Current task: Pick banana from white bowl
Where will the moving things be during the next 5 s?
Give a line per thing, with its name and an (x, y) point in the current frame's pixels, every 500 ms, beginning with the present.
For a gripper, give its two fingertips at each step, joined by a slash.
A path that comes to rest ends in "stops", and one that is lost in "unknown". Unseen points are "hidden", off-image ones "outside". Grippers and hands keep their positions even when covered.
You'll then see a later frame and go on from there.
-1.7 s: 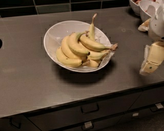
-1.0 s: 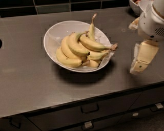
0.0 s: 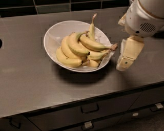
robot gripper: (120, 69)/(119, 24) (105, 66)/(108, 20) (92, 64)/(99, 20) (89, 64)/(95, 21) (86, 62)/(92, 24) (85, 59)/(90, 29) (88, 53)/(90, 36) (81, 54)/(83, 38) (75, 56)/(78, 38) (76, 57)/(80, 39) (76, 54)/(79, 37)

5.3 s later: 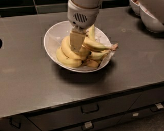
curved yellow banana: (78, 45) (78, 45) (78, 45) (78, 45) (78, 45) (78, 45) (78, 45) (78, 45) (78, 44) (79, 43) (80, 41)
robot gripper: (75, 51)/(77, 35) (75, 51)/(78, 36) (75, 51)/(78, 36) (76, 50)/(79, 36) (75, 51)/(79, 35) (74, 52)/(80, 34) (73, 53)/(80, 34) (74, 55)/(80, 37) (75, 54)/(80, 39) (77, 51)/(80, 39) (78, 49)/(81, 39)

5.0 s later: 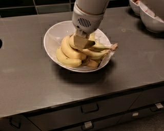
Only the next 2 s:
curved yellow banana: (80, 41) (82, 42) (90, 41) (93, 42) (93, 44)
robot gripper: (78, 49)/(81, 39) (79, 48)/(82, 37) (85, 47)/(87, 35) (90, 48)/(89, 35) (95, 48)/(90, 36)

